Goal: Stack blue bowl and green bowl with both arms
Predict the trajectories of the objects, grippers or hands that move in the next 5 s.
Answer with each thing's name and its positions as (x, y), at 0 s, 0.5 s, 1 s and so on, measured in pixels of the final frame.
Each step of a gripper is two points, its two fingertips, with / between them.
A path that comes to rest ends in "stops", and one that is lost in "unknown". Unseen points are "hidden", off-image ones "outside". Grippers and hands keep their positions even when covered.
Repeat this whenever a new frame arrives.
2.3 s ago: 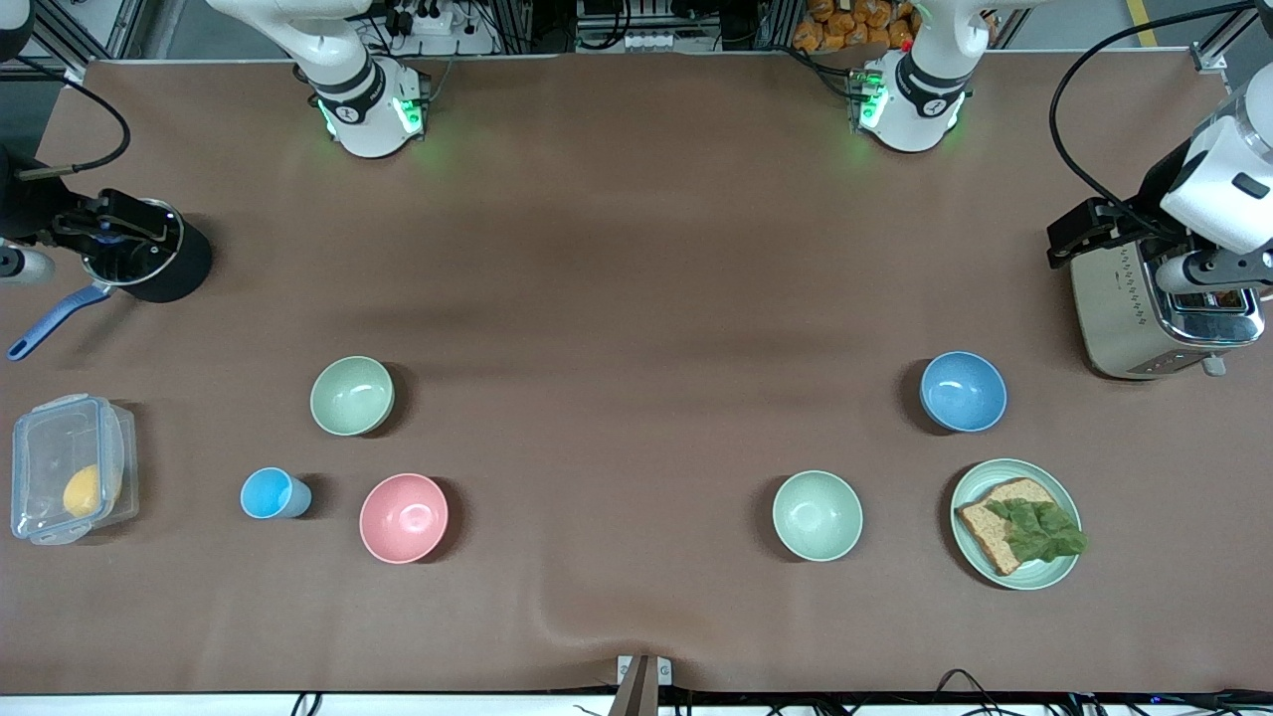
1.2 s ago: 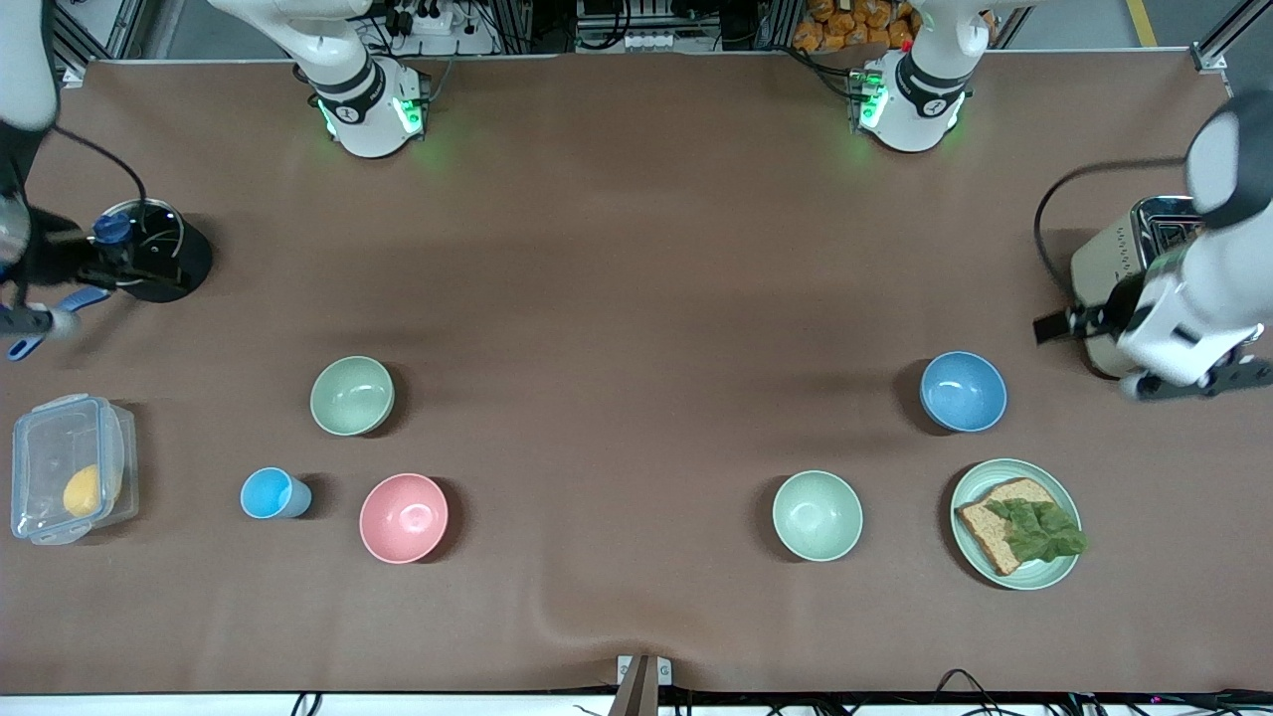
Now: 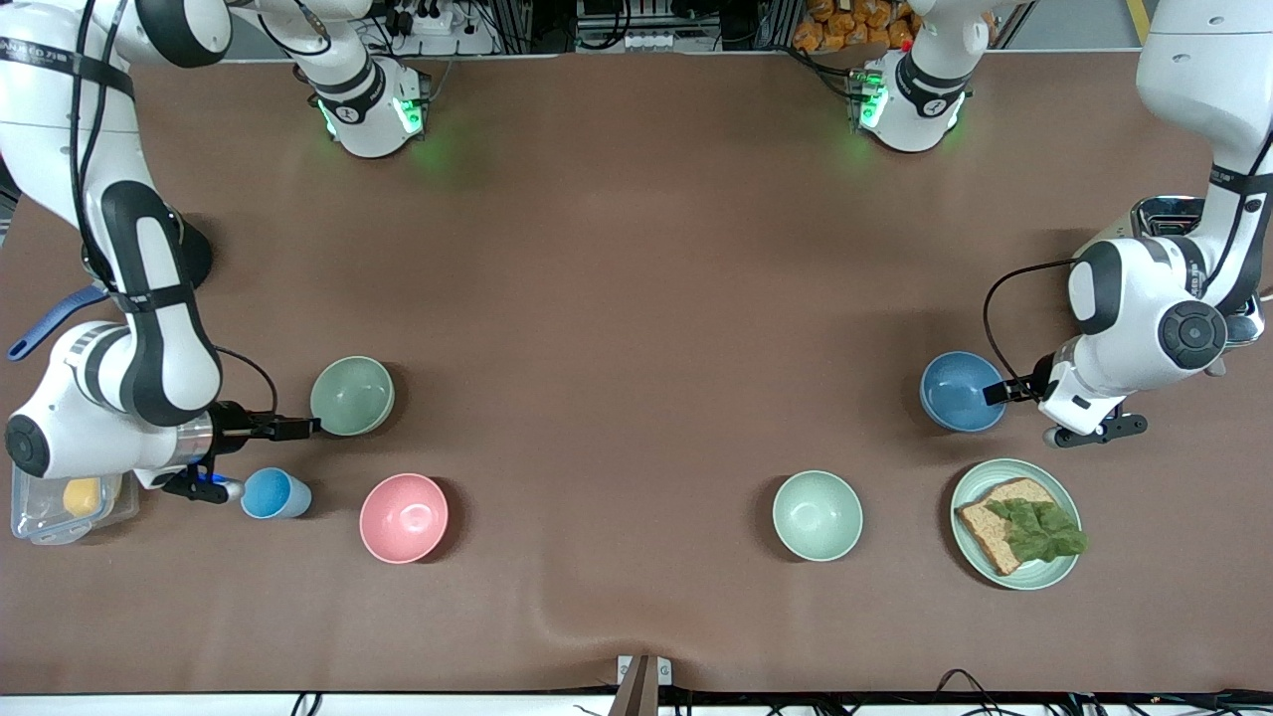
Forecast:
green bowl: (352, 396) (352, 396) (352, 396) (366, 398) (398, 402) (463, 407) (544, 412) (605, 415) (656, 418) (666, 413) (670, 412)
robot's left gripper: (991, 400)/(1041, 390) (986, 398)/(1024, 391) (991, 396)/(1006, 393) (998, 400)/(1000, 399) (1006, 407)/(1009, 407) (1023, 391)/(1026, 390) (1018, 386)/(1021, 386) (1014, 384)/(1017, 384) (1013, 384)/(1016, 384) (1012, 384)/(1015, 384) (986, 388)/(990, 388)
robot's right gripper: (275, 417)/(317, 424) (302, 402)/(342, 409) (323, 383)/(359, 391) (343, 386)/(358, 390) (372, 390)/(373, 390) (451, 384)/(453, 385) (526, 383)/(527, 385) (590, 384)/(591, 386) (644, 388)/(646, 390) (662, 378)/(671, 390) (620, 365)/(646, 407)

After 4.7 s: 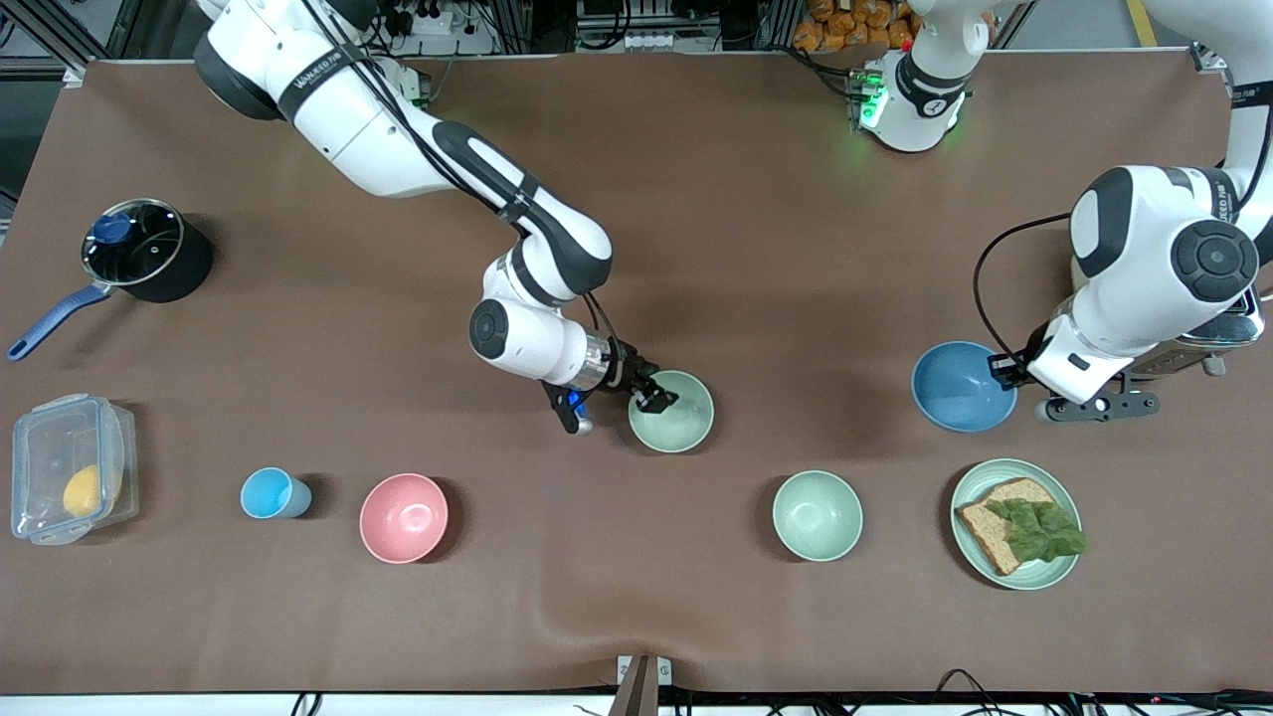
blue bowl: (965, 386) (923, 389) (830, 402) (753, 406) (693, 413) (675, 410) stops
robot's left gripper: (1006, 385)/(1009, 385) (968, 389)/(972, 389) (870, 402)/(873, 402) (791, 403)/(794, 403) (730, 407)/(733, 406) (713, 404)/(716, 404) (703, 397)/(705, 396) (705, 398)/(708, 397) (705, 398)/(708, 397) (703, 400)/(706, 399) (687, 405)/(721, 397)
robot's right gripper: (658, 373)/(675, 398) (568, 368)/(595, 414) (553, 396)/(574, 445) (581, 402)/(597, 452) (588, 405)/(600, 455) (604, 401)/(616, 448) (603, 403)/(615, 449) (602, 404)/(613, 450) (603, 403)/(614, 450) stops

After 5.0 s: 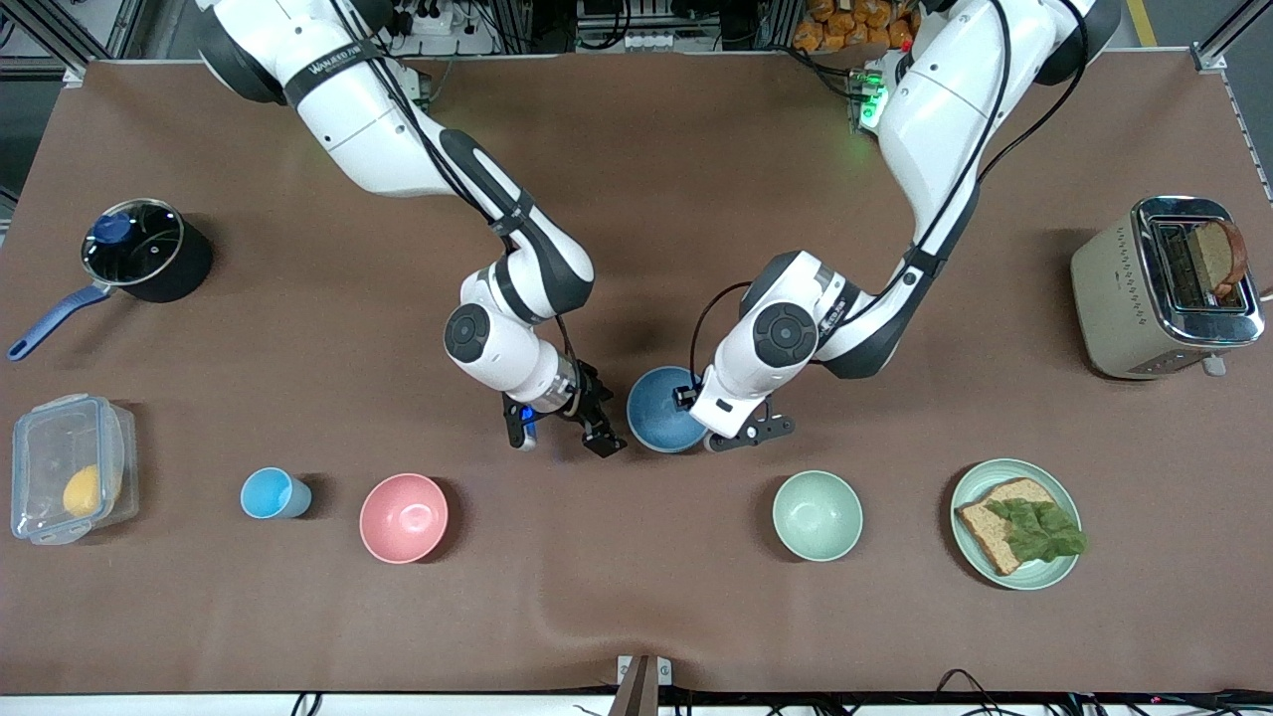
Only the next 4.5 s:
robot's left gripper: (686, 406)/(721, 397) (699, 428)/(752, 413) (875, 403)/(942, 388) (978, 342)/(1056, 326) (1038, 320)/(1120, 308) (1066, 286)/(1148, 273) (1049, 278)/(1129, 267) (1044, 268)/(1126, 257) stops
robot's right gripper: (610, 400)/(622, 446) (613, 397)/(626, 443) (587, 404)/(604, 450) (468, 404)/(503, 443) (311, 374)/(365, 395) (247, 319)/(315, 322) (147, 314)/(216, 314) (141, 295)/(212, 294) (135, 280)/(207, 281) (138, 276)/(210, 276)

